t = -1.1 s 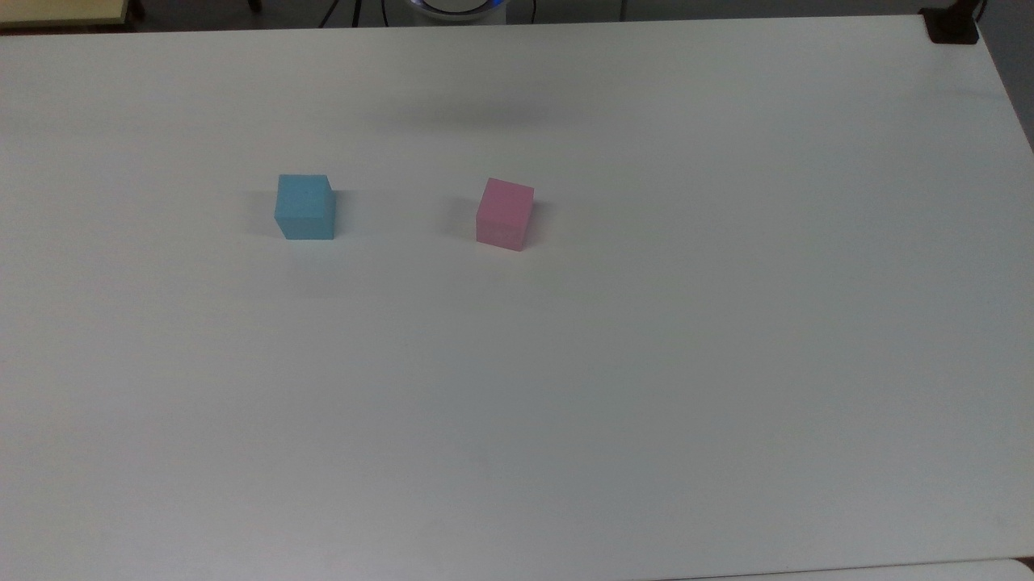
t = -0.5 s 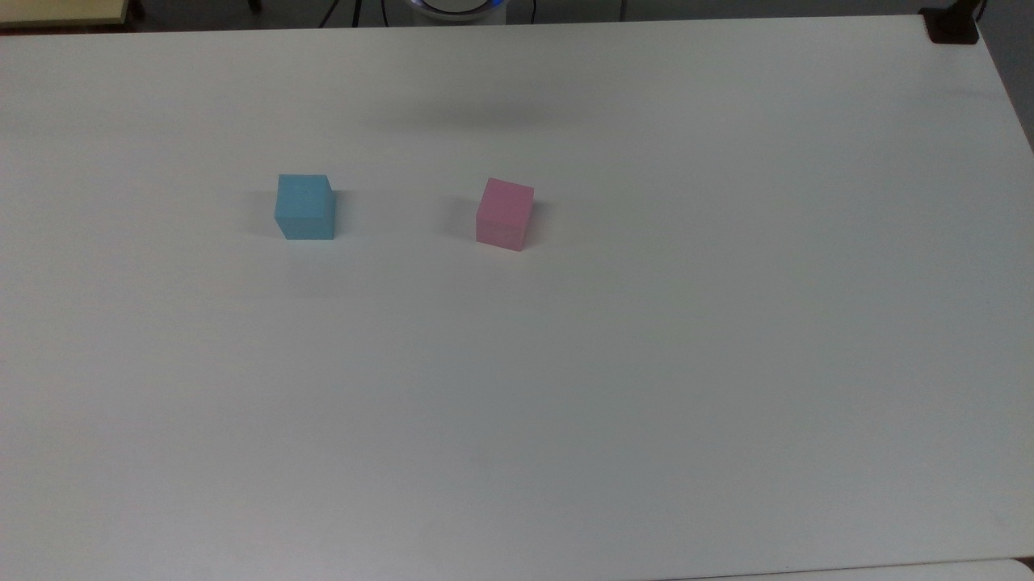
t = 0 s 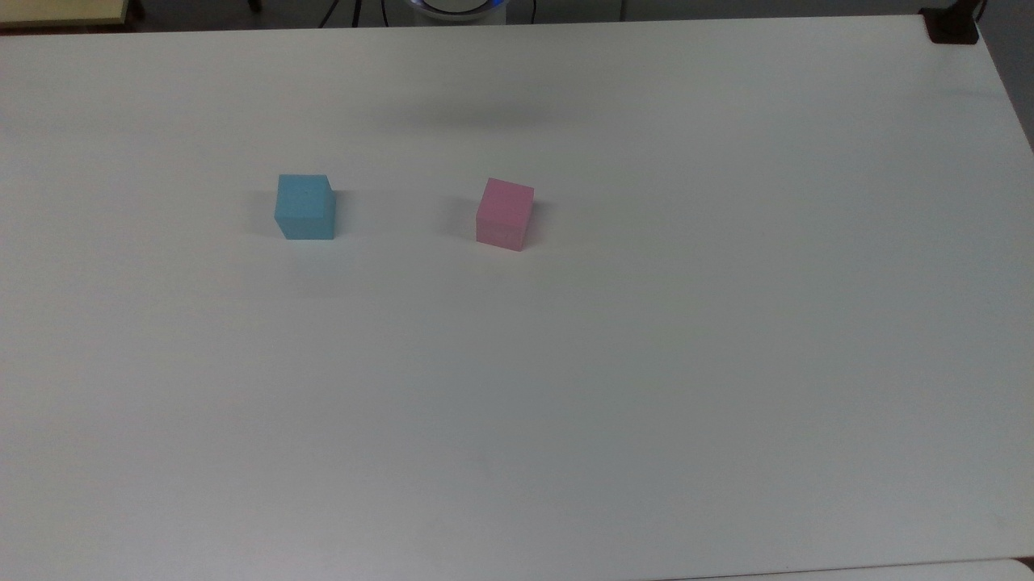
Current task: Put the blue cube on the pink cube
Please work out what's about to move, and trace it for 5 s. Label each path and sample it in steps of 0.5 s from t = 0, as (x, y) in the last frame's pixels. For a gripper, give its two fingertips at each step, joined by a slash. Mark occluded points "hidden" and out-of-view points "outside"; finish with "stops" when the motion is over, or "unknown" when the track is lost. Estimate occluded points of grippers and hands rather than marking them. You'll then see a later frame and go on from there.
blue cube: (305, 207) (305, 207) (305, 207) (305, 207) (305, 207) (305, 207) (305, 207) (305, 207) (306, 207) (322, 202) (391, 178)
black robot gripper: outside outside outside outside outside (215, 21)/(313, 6) (216, 135)/(304, 124) (234, 176)/(314, 169) (255, 194)/(330, 191) (292, 203)/(359, 201) (366, 178)/(418, 180)

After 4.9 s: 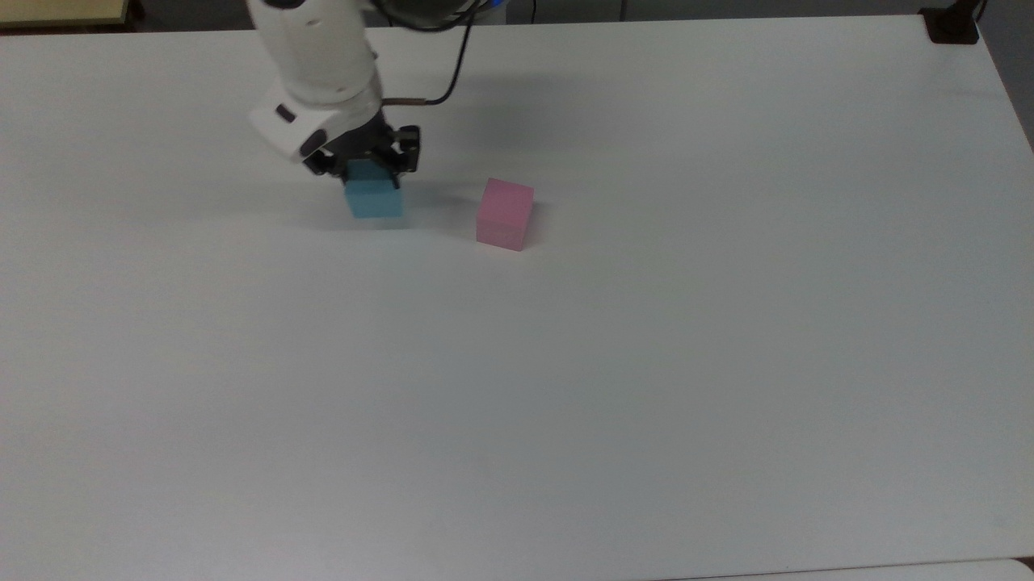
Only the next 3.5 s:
blue cube: (372, 184) (482, 161) (533, 173) (518, 181) stops
black robot gripper: (346, 184)/(397, 186) (458, 159)/(510, 164) (508, 170)/(560, 179) (490, 179)/(543, 191) (470, 176)/(546, 193) (415, 96)/(501, 120) (373, 37)/(464, 63) outside

